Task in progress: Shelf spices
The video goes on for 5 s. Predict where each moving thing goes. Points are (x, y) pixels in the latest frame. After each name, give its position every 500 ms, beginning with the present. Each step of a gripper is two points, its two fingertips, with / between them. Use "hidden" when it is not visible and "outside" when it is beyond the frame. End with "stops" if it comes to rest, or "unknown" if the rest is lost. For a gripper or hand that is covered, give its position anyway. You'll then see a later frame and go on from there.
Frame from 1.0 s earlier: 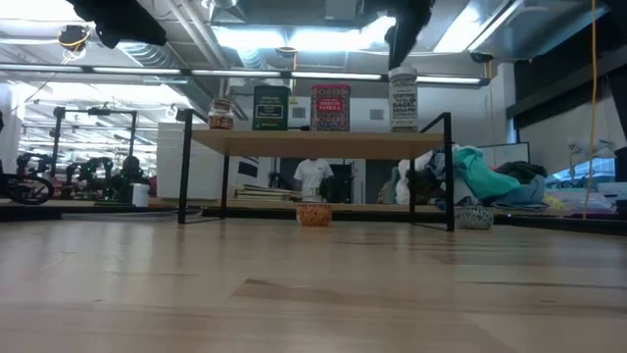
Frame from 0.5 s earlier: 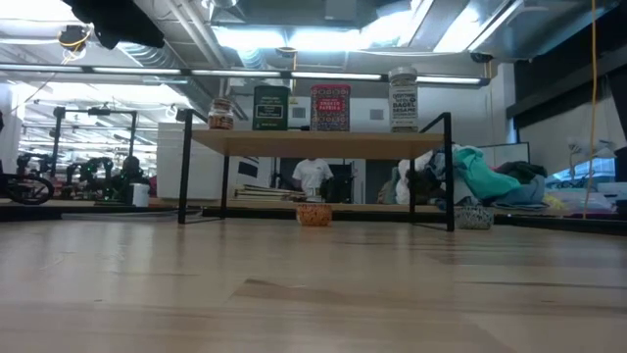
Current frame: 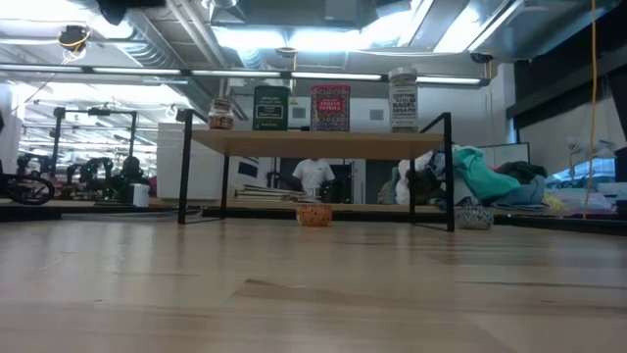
robot's left gripper: (168, 8)/(166, 3) outside outside outside outside (144, 16)/(144, 16) (147, 24)/(147, 24) (157, 66)/(157, 66) (149, 80)/(149, 80) (156, 91)/(156, 91) (161, 104)/(161, 104)
robot's right gripper: outside outside outside outside outside (520, 11)/(520, 11) (508, 35)/(508, 35) (511, 53)/(511, 53) (504, 74)/(504, 74) (497, 84)/(497, 84) (480, 108)/(480, 108)

